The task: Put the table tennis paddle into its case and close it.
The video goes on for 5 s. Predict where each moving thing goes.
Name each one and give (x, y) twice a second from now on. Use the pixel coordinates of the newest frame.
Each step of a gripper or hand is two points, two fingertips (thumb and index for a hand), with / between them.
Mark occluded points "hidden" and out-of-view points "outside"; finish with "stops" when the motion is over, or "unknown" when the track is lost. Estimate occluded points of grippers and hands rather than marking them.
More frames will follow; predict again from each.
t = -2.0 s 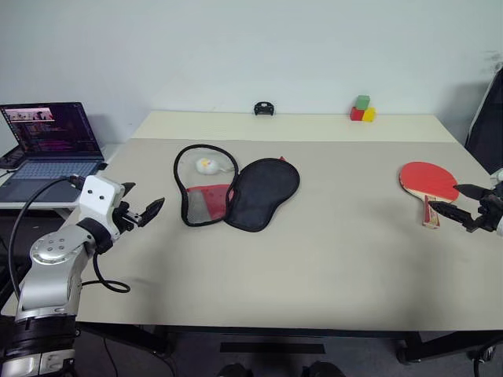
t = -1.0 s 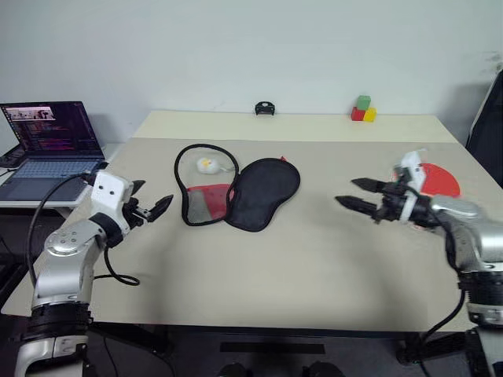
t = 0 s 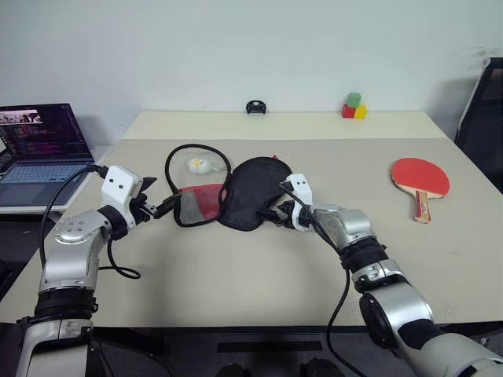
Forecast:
red and black paddle case: (226, 187) (226, 186) (235, 187) (271, 190) (299, 195) (311, 195) (313, 197) (315, 197) (319, 198) (311, 197) (311, 197)
white duck zipper charm: (200, 166) (199, 166) (204, 166) (231, 168) (254, 171) (264, 172) (266, 172) (268, 172) (272, 172) (265, 172) (265, 172)
left gripper: (182, 194)/(157, 178) (184, 196)/(160, 180) (192, 197)/(169, 180) (226, 195)/(206, 175) (258, 200)/(240, 178) (271, 205)/(255, 183) (274, 207)/(258, 185) (273, 210)/(257, 188) (273, 210)/(257, 188) (279, 208)/(264, 185) (279, 207)/(264, 185)
right gripper: (256, 212)/(275, 206) (236, 218)/(251, 209) (260, 215)/(265, 212) (303, 216)/(308, 213) (337, 219)/(341, 215) (351, 217)/(356, 214) (353, 214)/(358, 210) (371, 204)/(383, 195) (397, 187)/(423, 163) (419, 186)/(438, 174) (406, 202)/(428, 198)

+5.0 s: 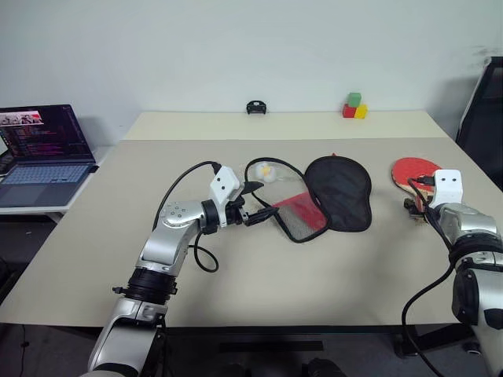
red table tennis paddle: (420, 183) (413, 179) (414, 185) (411, 200) (403, 212) (395, 218) (392, 217) (416, 211) (395, 176) (340, 181) (335, 178)
left gripper: (279, 207)/(264, 185) (278, 207)/(263, 184) (280, 209)/(264, 186) (283, 213)/(268, 190) (286, 215)/(271, 191) (287, 216)/(273, 192) (284, 216)/(270, 192) stops
right gripper: (406, 202)/(428, 198) (409, 201)/(422, 198) (420, 214)/(432, 208) (416, 230)/(430, 223) (404, 240)/(422, 232) (392, 242)/(413, 235) (394, 240)/(408, 233) (418, 233)/(429, 228) (396, 198)/(406, 193) (345, 201)/(354, 196) (340, 199)/(351, 195)

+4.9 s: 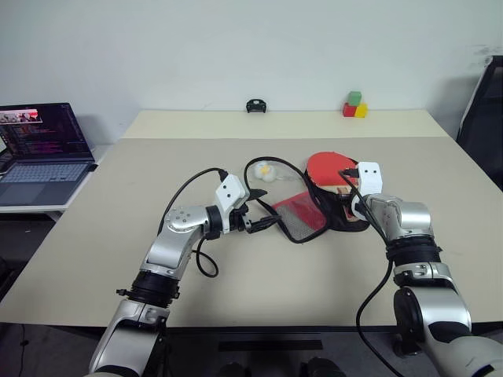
red table tennis paddle: (335, 177) (337, 180) (340, 182) (340, 183) (340, 183) (341, 183) (344, 184) (346, 184) (345, 184) (340, 183) (339, 183)
red and black paddle case: (310, 197) (310, 197) (310, 197) (310, 197) (309, 196) (311, 195) (315, 194) (325, 189) (338, 190) stops
left gripper: (282, 217)/(268, 192) (281, 216)/(267, 192) (280, 215)/(265, 191) (272, 212)/(257, 190) (265, 208)/(248, 189) (265, 205)/(248, 188) (277, 205)/(262, 187) (303, 195)/(287, 177) (330, 182)/(312, 163) (317, 181)/(299, 161) (292, 186)/(275, 165)
right gripper: (340, 199)/(351, 195) (342, 202)/(353, 198) (344, 204)/(356, 199) (345, 200)/(363, 193) (347, 196)/(371, 187) (345, 195)/(368, 183) (346, 195)/(366, 178) (351, 192)/(369, 172) (358, 188)/(379, 171) (356, 193)/(378, 180) (351, 195)/(372, 187)

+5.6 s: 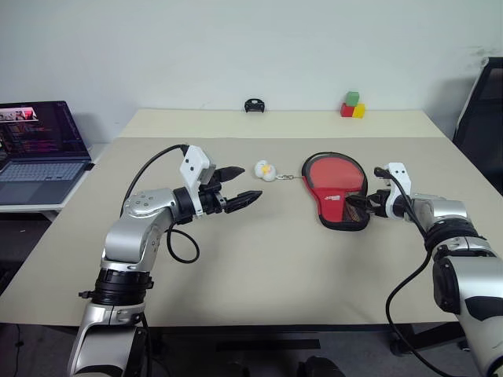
red table tennis paddle: (338, 183) (336, 183) (336, 182) (334, 182) (323, 188) (312, 203) (303, 220) (298, 233) (294, 243) stops
red and black paddle case: (336, 189) (335, 189) (334, 188) (332, 188) (324, 196) (314, 211) (304, 230) (299, 244) (294, 254) stops
white duck zipper charm: (265, 170) (265, 170) (265, 170) (263, 170) (259, 171) (259, 171) (263, 179) (265, 188) (266, 196) stops
left gripper: (263, 192)/(245, 170) (259, 193)/(242, 171) (255, 194)/(237, 172) (249, 204)/(233, 182) (244, 225)/(229, 202) (244, 236)/(230, 211) (243, 249)/(230, 223) (243, 258)/(232, 231) (244, 265)/(233, 238) (247, 257)/(235, 231) (236, 241)/(221, 218)
right gripper: (345, 199)/(364, 196) (342, 199)/(351, 199) (343, 198)/(348, 200) (341, 198)/(347, 200) (331, 208)/(335, 207) (319, 225)/(324, 223) (311, 244)/(316, 243) (305, 260)/(309, 261) (299, 280)/(309, 275) (305, 248)/(321, 236) (279, 237)/(296, 218)

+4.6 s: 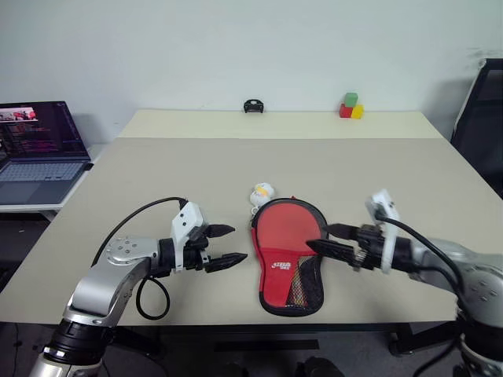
white duck zipper charm: (262, 195) (263, 195) (264, 196) (262, 196) (264, 196) (267, 196) (267, 194) (268, 187) (271, 170) hidden hidden
white handheld controller: hidden hidden hidden hidden hidden hidden hidden hidden hidden (7, 148) (25, 139)
left gripper: (248, 255)/(235, 229) (233, 237)/(217, 215) (236, 207)/(217, 190) (262, 196)/(245, 180) (268, 206)/(255, 190) (271, 203)/(261, 193) (269, 201)/(262, 191) (269, 194)/(263, 183) (278, 178)/(271, 167) (296, 187)/(289, 175) (302, 182)/(295, 171)
right gripper: (306, 242)/(323, 228) (272, 236)/(289, 216) (278, 239)/(296, 221) (275, 238)/(293, 220) (273, 236)/(293, 219) (274, 239)/(294, 222) (276, 243)/(296, 225) (277, 247)/(297, 229) (276, 249)/(297, 233) (276, 252)/(295, 239) (276, 256)/(295, 245)

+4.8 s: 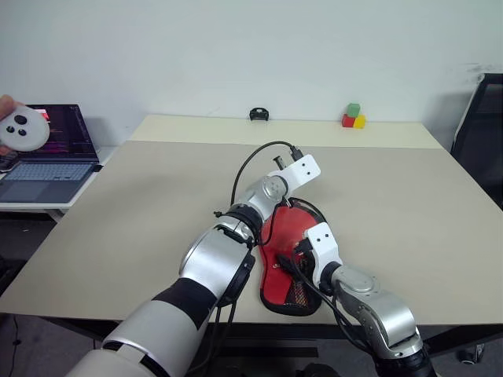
white duck zipper charm: hidden hidden hidden (278, 189) (281, 189) (285, 187) (289, 185) (290, 185) (291, 185) (288, 185) (286, 185)
white handheld controller: (22, 129) (28, 153) (16, 184) hidden hidden hidden hidden hidden hidden hidden hidden
left gripper: (301, 183)/(294, 172) (303, 180)/(296, 169) (319, 206)/(303, 178) (319, 183)/(298, 160) (308, 182)/(286, 162) (299, 210)/(281, 187) (291, 238)/(275, 212) (298, 246)/(284, 219) (307, 249)/(293, 221) stops
right gripper: (276, 256)/(295, 245) (275, 256)/(295, 245) (273, 258)/(292, 246) (270, 257)/(290, 243) (279, 250)/(298, 235) (295, 236)/(313, 220) (312, 221)/(327, 205) (313, 218)/(329, 202) (312, 214)/(329, 199) (293, 181)/(314, 173) (279, 177)/(302, 172)
human hand: (8, 150)/(24, 105) (10, 171)/(62, 149) (2, 196)/(53, 174) outside outside outside outside outside outside outside outside

